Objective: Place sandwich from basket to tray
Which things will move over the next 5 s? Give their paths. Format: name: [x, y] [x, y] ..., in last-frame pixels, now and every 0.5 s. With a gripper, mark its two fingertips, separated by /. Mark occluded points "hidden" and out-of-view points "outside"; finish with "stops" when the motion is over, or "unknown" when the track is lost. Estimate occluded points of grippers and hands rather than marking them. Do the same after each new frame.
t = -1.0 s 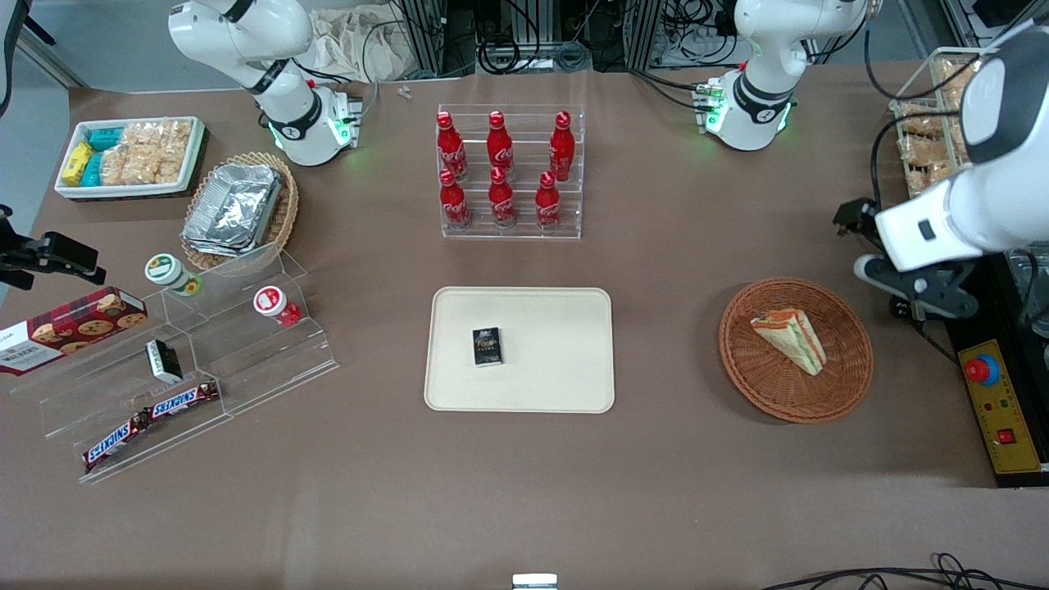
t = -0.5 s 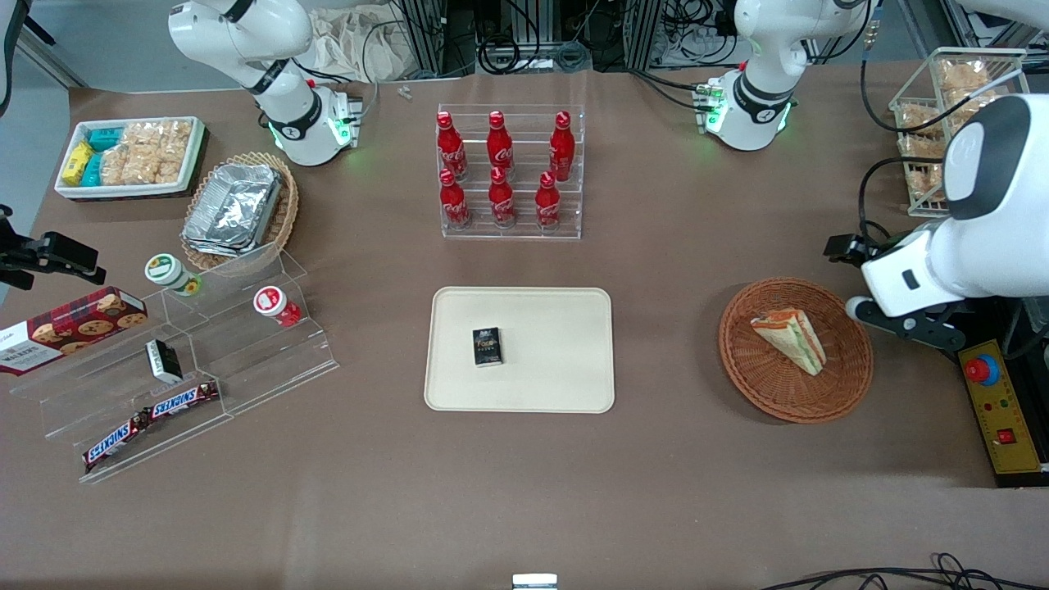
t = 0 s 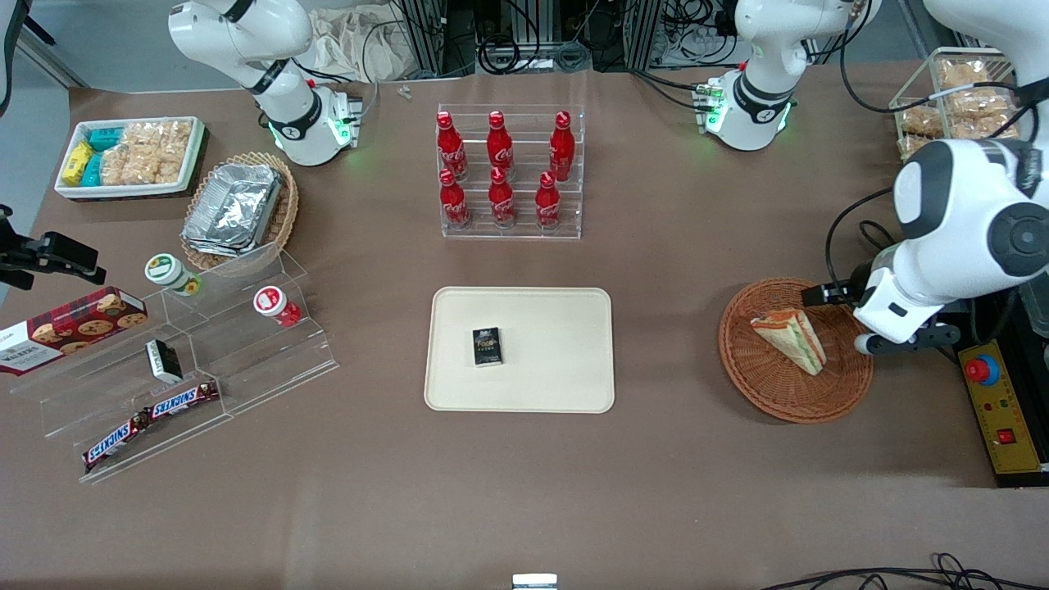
wrapped triangular sandwich: [792, 339] [792, 339] [792, 339] [794, 340] [794, 340] [794, 338] [793, 338] [795, 339] [787, 329] [685, 309] [615, 306]
gripper: [808, 306]/[859, 297] [782, 330]/[816, 304] [779, 332]/[809, 303] [780, 339]/[809, 308] [794, 347]/[823, 314] [800, 352]/[826, 317] [799, 364]/[817, 326] [804, 355]/[811, 339] [804, 339]/[809, 330] [693, 314]/[702, 308] [597, 328]/[607, 327]

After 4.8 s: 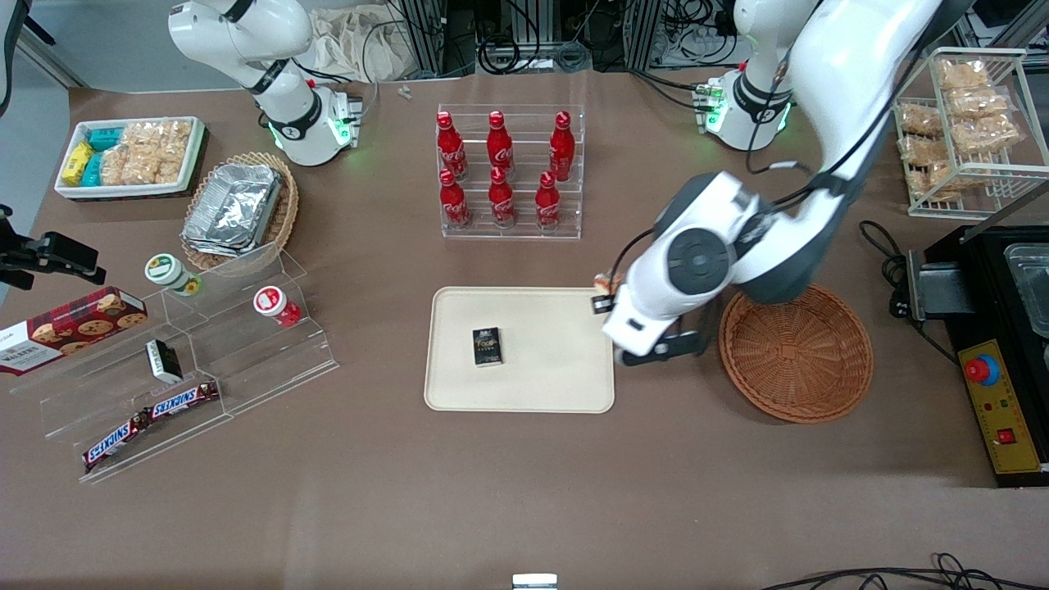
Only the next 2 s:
wrapped triangular sandwich: [615, 306] hidden hidden hidden [590, 361]
gripper: [615, 315]/[625, 313] [589, 346]/[598, 345] [581, 355]/[599, 354] [584, 359]/[630, 355] [647, 318]/[699, 311]

